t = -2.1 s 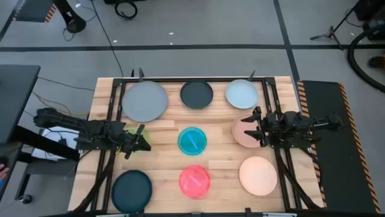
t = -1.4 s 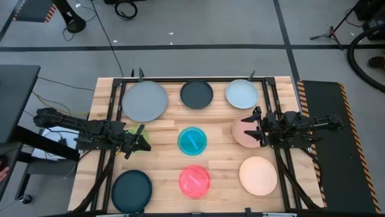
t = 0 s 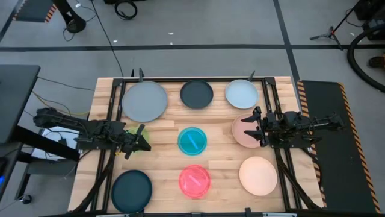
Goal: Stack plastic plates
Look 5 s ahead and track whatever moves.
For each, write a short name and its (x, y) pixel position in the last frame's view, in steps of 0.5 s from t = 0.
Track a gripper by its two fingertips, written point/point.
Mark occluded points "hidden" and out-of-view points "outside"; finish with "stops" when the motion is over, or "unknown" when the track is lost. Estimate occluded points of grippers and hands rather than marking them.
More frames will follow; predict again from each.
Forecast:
robot's left gripper: (152, 149)/(151, 150) (152, 149)/(151, 150) (153, 147)/(152, 148) (155, 132)/(155, 134) (154, 131)/(154, 133) (153, 134)/(152, 136) (151, 129)/(150, 130) (149, 139)/(148, 141) (166, 156)/(165, 158) (175, 152)/(175, 153) (176, 148)/(176, 150)
robot's right gripper: (243, 131)/(241, 121) (243, 131)/(241, 121) (243, 131)/(241, 121) (242, 129)/(241, 118) (245, 127)/(243, 115) (251, 138)/(244, 128) (238, 142)/(233, 133) (206, 167)/(204, 155) (199, 160)/(198, 151) (199, 154)/(198, 148) (198, 152)/(198, 151)

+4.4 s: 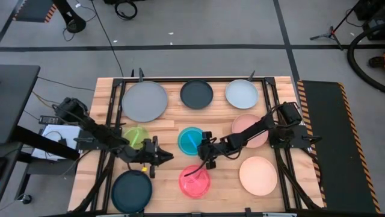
translucent blue plate: (192, 141) (191, 145) (189, 149) (191, 163) (194, 181) stops
robot's left gripper: (174, 154)/(174, 156) (176, 148)/(176, 150) (175, 151)/(175, 153) (175, 153)/(175, 155) (175, 154)/(175, 155) (172, 152)/(173, 156) (150, 146)/(154, 149) (149, 138)/(153, 141) (142, 139)/(147, 140) (152, 136)/(156, 138) (149, 135)/(153, 136)
robot's right gripper: (199, 154)/(198, 147) (198, 152)/(198, 150) (196, 156)/(196, 156) (207, 185)/(207, 185) (208, 188)/(206, 187) (203, 179)/(197, 173) (199, 168)/(196, 159) (200, 169)/(198, 159) (199, 166)/(198, 156) (198, 162)/(196, 152) (198, 162)/(197, 152)

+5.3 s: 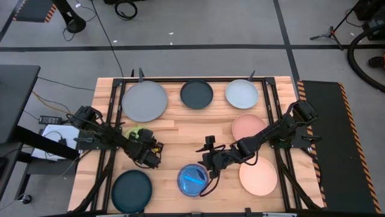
translucent green plate: (139, 139) (140, 137) (148, 140) (170, 146) (184, 156) (189, 169) (193, 178) stops
robot's left gripper: (150, 136)/(154, 137) (151, 137)/(151, 138) (159, 146)/(159, 146) (181, 157)/(181, 157) (184, 169)/(184, 169) (185, 185)/(185, 185) (188, 190)/(188, 190) (184, 195)/(184, 195) (186, 188)/(185, 192) (181, 188)/(178, 198) (178, 177)/(176, 189)
robot's right gripper: (198, 162)/(197, 152) (198, 162)/(197, 152) (201, 160)/(201, 151) (202, 158)/(203, 148) (209, 153)/(210, 142) (206, 161)/(206, 150) (208, 182)/(203, 172) (205, 182)/(200, 172) (204, 181)/(199, 171) (205, 176)/(200, 166) (210, 153)/(208, 143)

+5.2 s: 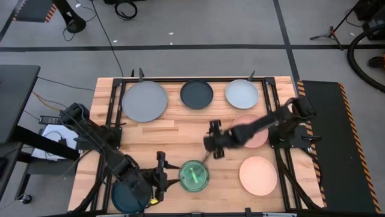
small dark teal plate: (197, 94) (197, 94) (197, 94) (197, 94) (204, 93) (227, 87) (241, 89) (242, 92) stops
robot's left gripper: (181, 168)/(181, 179) (171, 150)/(171, 157) (165, 139)/(166, 146) (161, 124)/(162, 132) (152, 114)/(155, 123) (155, 117)/(158, 126) (159, 115)/(162, 121) (159, 109)/(161, 115) (159, 110)/(162, 116) (159, 110)/(161, 116) (162, 135)/(160, 143)
robot's right gripper: (209, 142)/(207, 133) (195, 123)/(195, 114) (193, 113)/(196, 104) (190, 111)/(192, 105) (199, 106)/(199, 106) (222, 90)/(222, 90) (232, 96)/(233, 96) (232, 100)/(233, 99) (227, 103)/(231, 98) (228, 126)/(233, 121) (225, 133)/(230, 128)

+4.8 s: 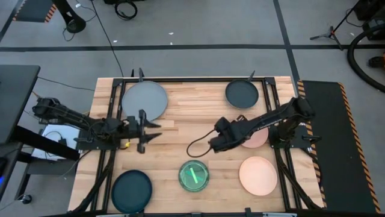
pink plate: (250, 130) (250, 130) (250, 130) (251, 130) (252, 130) (250, 130) (243, 130) (240, 109) (243, 91) stops
robot's left gripper: (162, 128)/(162, 134) (161, 140)/(158, 152) (159, 151)/(154, 163) (160, 156)/(154, 168) (162, 150)/(158, 162) (164, 145)/(161, 157) (164, 141)/(162, 154) (164, 141)/(162, 153) (163, 147)/(158, 159) stops
robot's right gripper: (225, 132)/(231, 127) (224, 143)/(229, 139) (227, 148)/(232, 144) (231, 140)/(236, 135) (235, 137)/(240, 132) (232, 142)/(237, 137) (233, 145)/(235, 143) (226, 129)/(226, 128) (237, 105)/(237, 104) (234, 103)/(235, 103) (233, 102)/(237, 98)

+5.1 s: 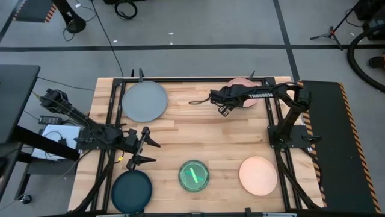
pale peach plate: (258, 176) (258, 176) (258, 176) (258, 176) (258, 173) (259, 167) (247, 117) (241, 92) stops
robot's left gripper: (161, 148)/(156, 160) (161, 146)/(156, 160) (160, 150)/(155, 163) (159, 149)/(153, 163) (155, 160)/(147, 173) (156, 162)/(149, 175) (164, 157)/(160, 170) (170, 150)/(167, 163) (172, 141)/(171, 153) (173, 144)/(171, 157) (175, 144)/(172, 156)
robot's right gripper: (231, 103)/(236, 99) (228, 139)/(234, 135) (241, 166)/(248, 165) (240, 179)/(246, 178) (238, 183)/(244, 181) (244, 177)/(245, 177) (234, 128)/(234, 128) (233, 102)/(233, 102) (233, 99)/(234, 98) (227, 102)/(230, 97) (226, 109)/(229, 102)

